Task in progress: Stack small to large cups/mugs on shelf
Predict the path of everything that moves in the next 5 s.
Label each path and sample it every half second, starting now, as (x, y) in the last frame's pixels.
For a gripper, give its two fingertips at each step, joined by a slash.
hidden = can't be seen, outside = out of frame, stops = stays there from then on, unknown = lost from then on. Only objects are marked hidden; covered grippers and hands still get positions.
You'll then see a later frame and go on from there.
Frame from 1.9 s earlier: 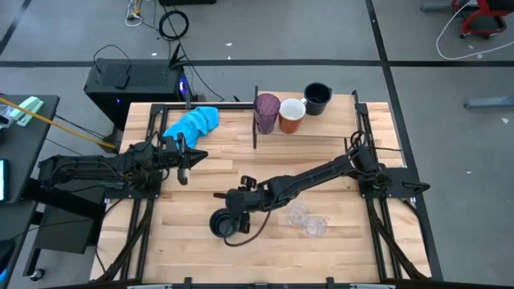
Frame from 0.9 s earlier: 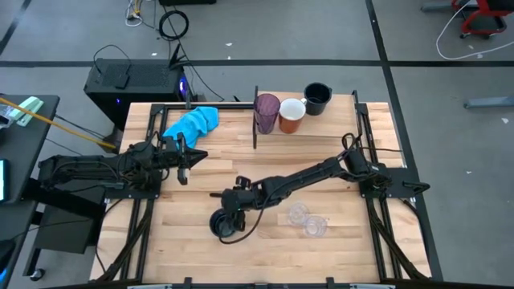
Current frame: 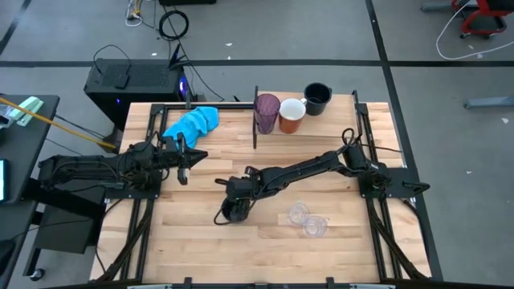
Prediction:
dark blue mug: (234, 210) (245, 200) (255, 196) (255, 196) (255, 196) (255, 196) (258, 195) (265, 192) (270, 189) (276, 187) (282, 184)
robot's right gripper: (236, 198)/(239, 189) (250, 190)/(255, 183) (262, 186)/(268, 180) (250, 183)/(256, 173) (248, 185)/(255, 172) (254, 189)/(260, 177) (264, 188)/(270, 177) (274, 185)/(281, 175) (278, 184)/(284, 173) (279, 181)/(287, 171) (294, 177)/(303, 169)

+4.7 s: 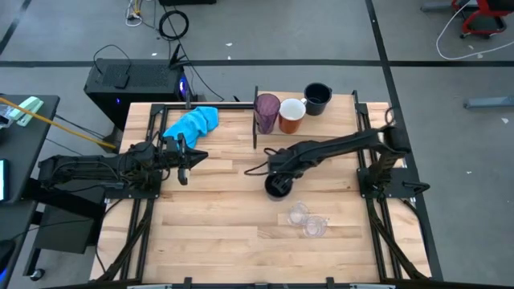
dark blue mug: (278, 186) (285, 183) (293, 180) (299, 177) (299, 177) (299, 177) (299, 177) (303, 176) (311, 169) (323, 154) (327, 136)
robot's right gripper: (286, 179)/(294, 170) (298, 176)/(307, 168) (306, 169)/(316, 161) (289, 176)/(297, 168) (287, 187)/(295, 178) (288, 188)/(296, 179) (291, 190)/(298, 183) (293, 188)/(295, 185) (303, 182)/(304, 181) (312, 165)/(312, 164) (317, 141)/(317, 140)

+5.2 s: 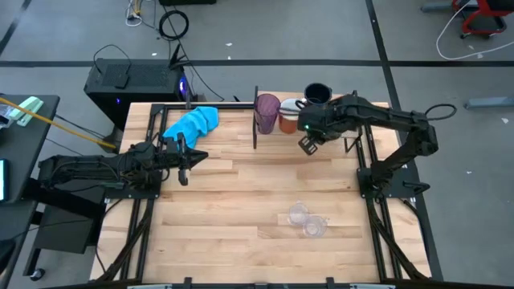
robot's right gripper: (317, 136)/(318, 135) (316, 130)/(317, 130) (312, 129)/(313, 128) (310, 129)/(312, 128) (309, 128)/(311, 127) (309, 129)/(310, 128) (310, 129)/(312, 128) (309, 128)/(312, 125) (308, 128)/(312, 124) (308, 126)/(313, 120) (307, 125)/(313, 118)

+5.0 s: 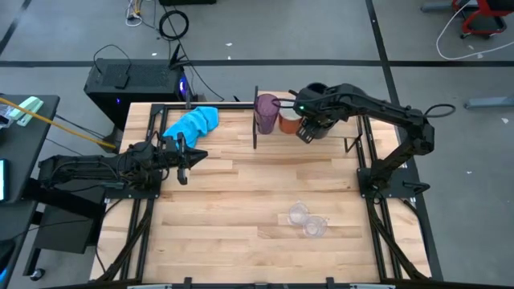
robot's right gripper: (307, 125)/(313, 118) (309, 122)/(316, 115) (318, 146)/(324, 140) (325, 140)/(332, 135) (324, 134)/(330, 129) (322, 134)/(328, 130) (321, 138)/(327, 133) (307, 163)/(312, 157) (300, 201)/(304, 194) (305, 223)/(310, 217) (292, 227)/(294, 219)

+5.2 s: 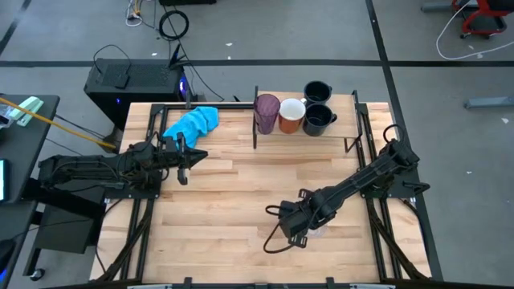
small clear cup: hidden hidden hidden hidden hidden hidden (319, 125) (333, 105) (340, 94) hidden (345, 98)
robot's right gripper: (294, 226)/(296, 218) (298, 227)/(299, 218) (298, 226)/(299, 219) (296, 218)/(296, 218) (306, 198)/(306, 198) (314, 162)/(314, 162) (319, 137)/(320, 137) (334, 108)/(334, 108) (343, 92)/(343, 92) (348, 93)/(348, 93) (346, 97)/(346, 97)

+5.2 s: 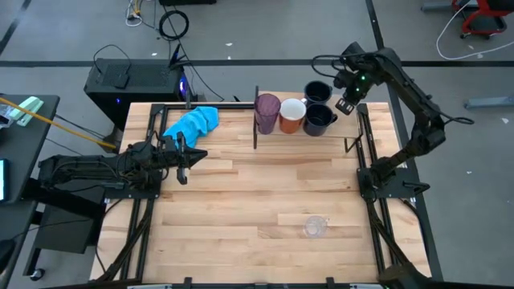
small clear cup: (315, 226) (315, 226) (315, 226) (315, 226) (315, 226) (315, 226) (315, 226) hidden hidden hidden (326, 201)
robot's right gripper: (347, 104)/(347, 104) (342, 104)/(342, 103) (339, 107)/(339, 106) (339, 105)/(341, 101) (335, 102)/(339, 96) (313, 164)/(313, 157) (312, 229)/(311, 221) (316, 244)/(315, 235) (316, 239)/(315, 231) (317, 234)/(317, 234) (328, 203)/(328, 203)

